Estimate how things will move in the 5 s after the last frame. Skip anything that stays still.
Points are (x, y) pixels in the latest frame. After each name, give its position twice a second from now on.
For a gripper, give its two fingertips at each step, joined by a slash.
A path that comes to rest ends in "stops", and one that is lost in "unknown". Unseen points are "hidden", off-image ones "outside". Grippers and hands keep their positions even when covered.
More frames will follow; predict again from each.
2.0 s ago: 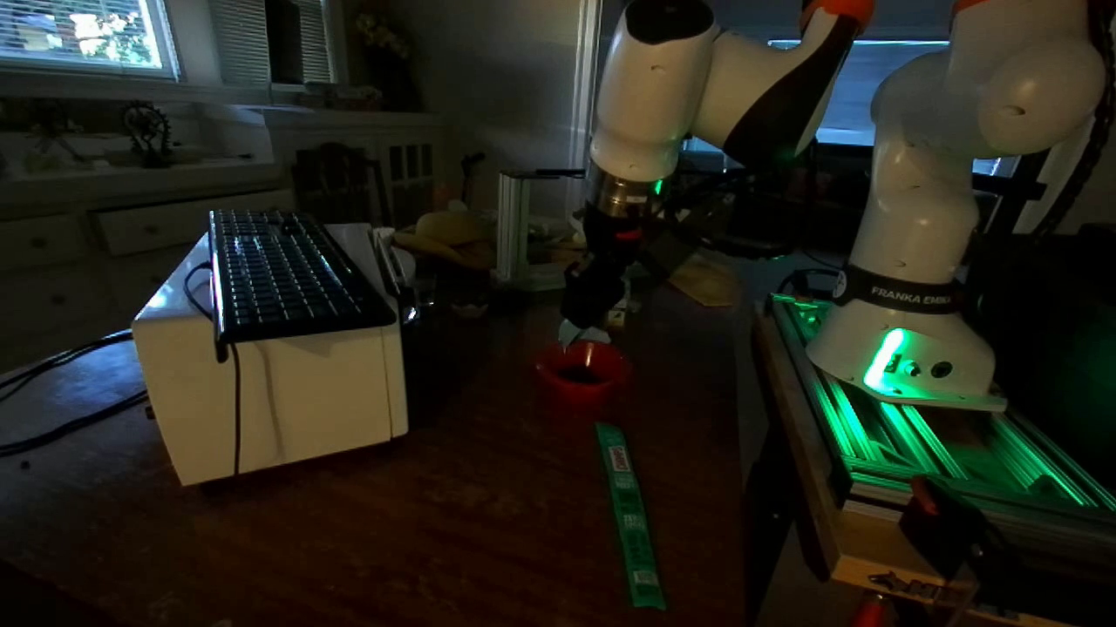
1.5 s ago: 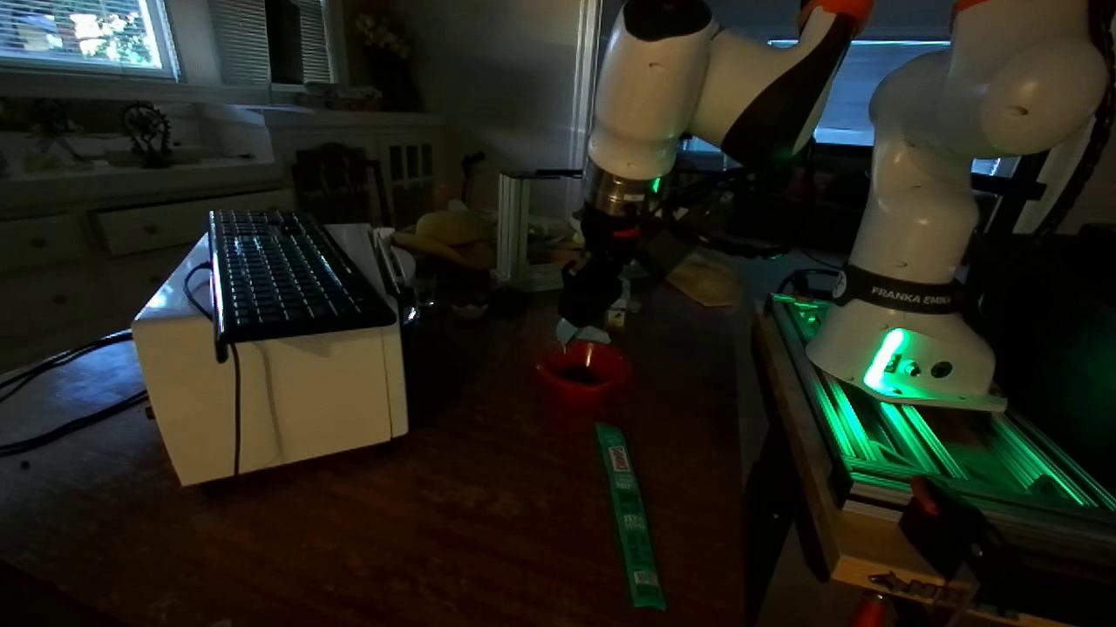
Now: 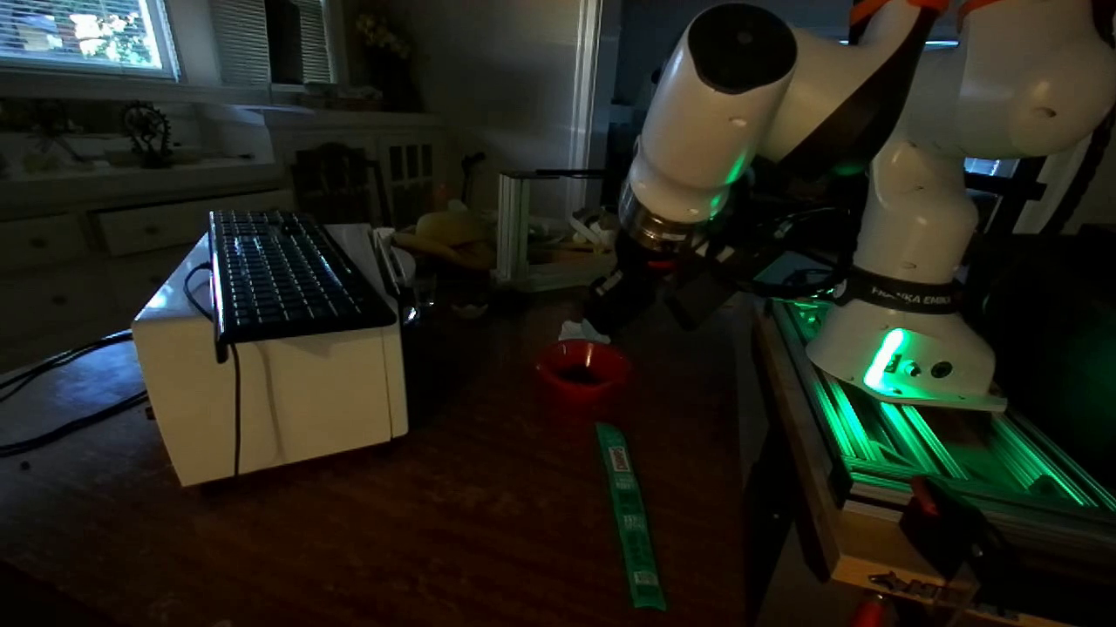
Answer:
light blue scoop with black grip block: (595, 320) (594, 318) (591, 317) (583, 318) (577, 320) (574, 325) (577, 315) (576, 311) (567, 306) (557, 295) (568, 281)
gripper: (631, 295)/(608, 313) (629, 294)/(606, 311) (626, 283)/(604, 301) (613, 284)/(591, 302) (606, 287)/(586, 307) (603, 293)/(582, 314) (604, 284)/(584, 305) (606, 268)/(586, 289) (592, 277)/(572, 299) (580, 266)/(563, 287) (588, 251)/(571, 268)

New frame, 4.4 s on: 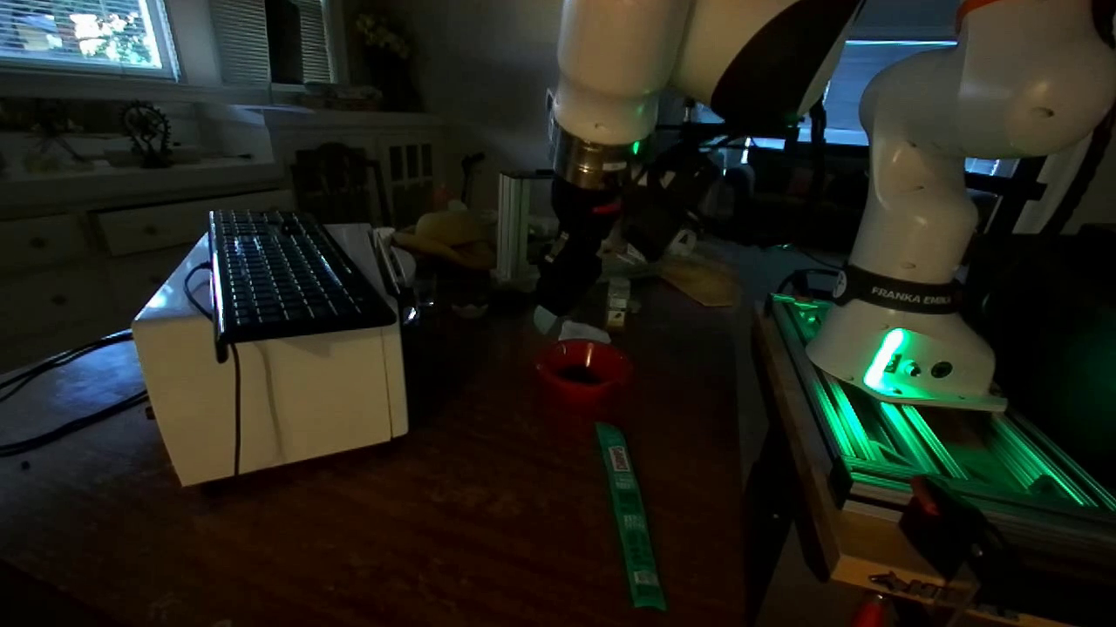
light blue scoop with black grip block: (555, 298) (566, 283) (577, 269) (582, 253) (582, 236) (582, 226) (580, 221) (573, 219) (564, 214) (562, 208) (565, 197)
gripper: (579, 268)/(561, 290) (588, 256)/(571, 274) (593, 235)/(574, 247) (606, 221)/(586, 229) (602, 208)/(584, 213) (599, 198)/(582, 201) (598, 198)/(581, 202) (590, 196)/(571, 199) (577, 194)/(558, 197) (574, 188)/(556, 190) (579, 178)/(560, 179)

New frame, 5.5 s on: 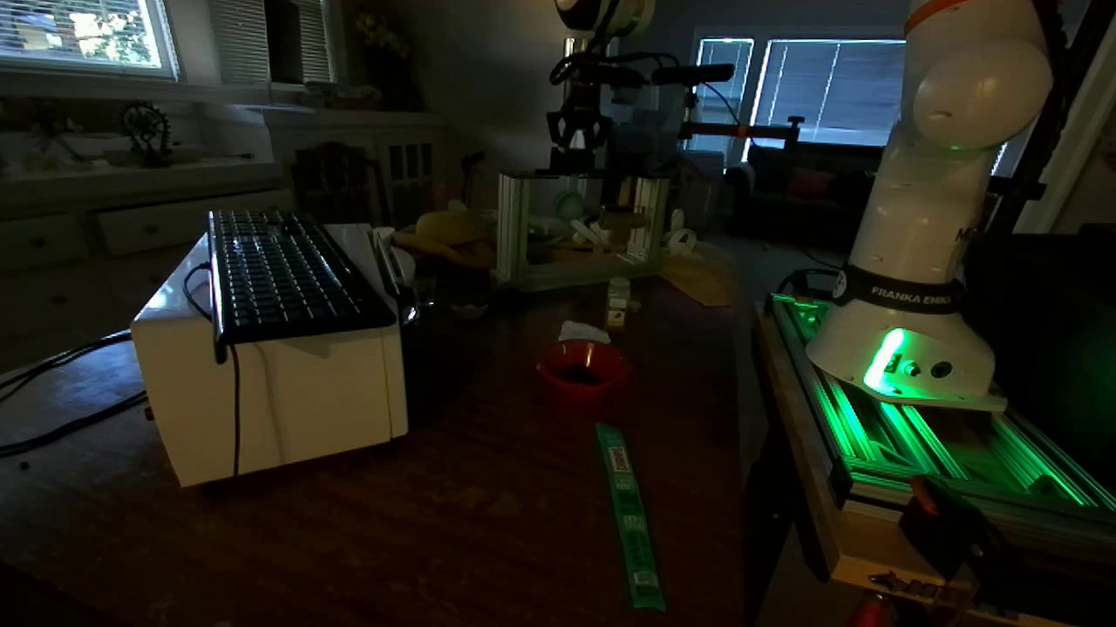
gripper: (585, 168)/(567, 167) (581, 170)/(564, 170) (578, 169)/(560, 169) (574, 169)/(556, 168) (573, 171)/(556, 171) (571, 170)/(554, 170) (569, 169)/(553, 169) (569, 165)/(540, 165) (574, 154)/(542, 155) (584, 140)/(550, 141) (596, 128)/(561, 128)

